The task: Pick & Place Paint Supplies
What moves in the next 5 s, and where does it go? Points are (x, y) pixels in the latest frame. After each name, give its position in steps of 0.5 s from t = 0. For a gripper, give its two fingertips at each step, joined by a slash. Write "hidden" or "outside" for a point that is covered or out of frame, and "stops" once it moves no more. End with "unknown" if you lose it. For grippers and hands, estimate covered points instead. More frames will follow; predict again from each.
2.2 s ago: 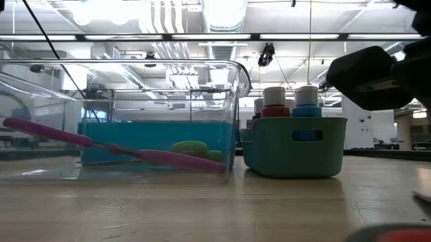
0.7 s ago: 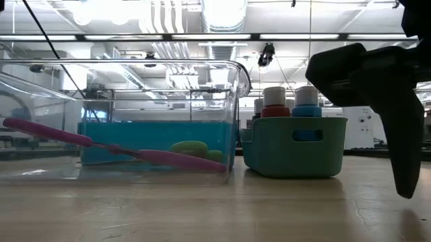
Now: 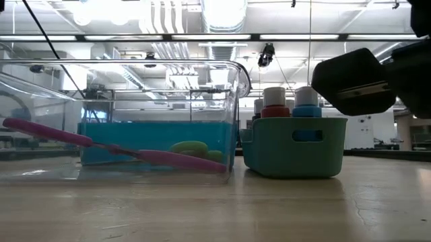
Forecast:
red and gray scissors: hidden (410, 224) (404, 220) (404, 221) (404, 222) (404, 222) (404, 222) (404, 222) (403, 221) (404, 222) (403, 197)
robot's right gripper: outside outside outside outside outside outside/(394, 114) outside outside outside outside outside

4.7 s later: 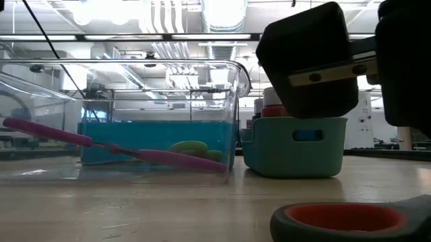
red and gray scissors: (405, 222) (401, 181) (398, 139) (338, 57) (293, 1) hidden (119, 36) (122, 88) (125, 156) (125, 160) (125, 160)
robot's left gripper: outside outside outside outside outside outside outside outside outside outside (113, 5)/outside
robot's right gripper: outside outside outside (370, 12)/(365, 13) outside outside (82, 23)/(82, 23) (94, 46)/(94, 46) (99, 45)/(102, 44) outside outside

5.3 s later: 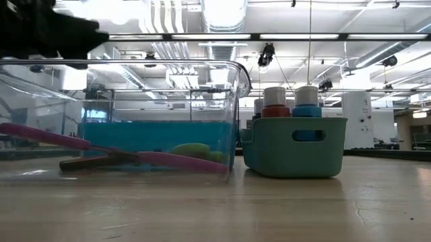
robot's left gripper: (108, 28)/(99, 18) (113, 58)/(103, 51) (113, 59)/(103, 52) (107, 47)/(95, 40) stops
robot's right gripper: outside outside outside outside outside outside outside outside/(410, 19) (417, 18)/(391, 27) outside/(405, 32) (366, 47)/(352, 53)

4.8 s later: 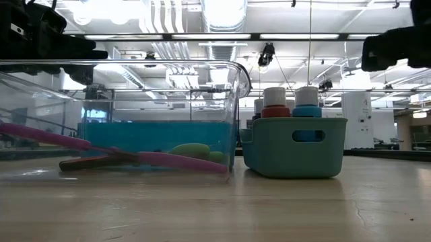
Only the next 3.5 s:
robot's right gripper: (389, 36)/(369, 42) (353, 54)/(343, 59) stops

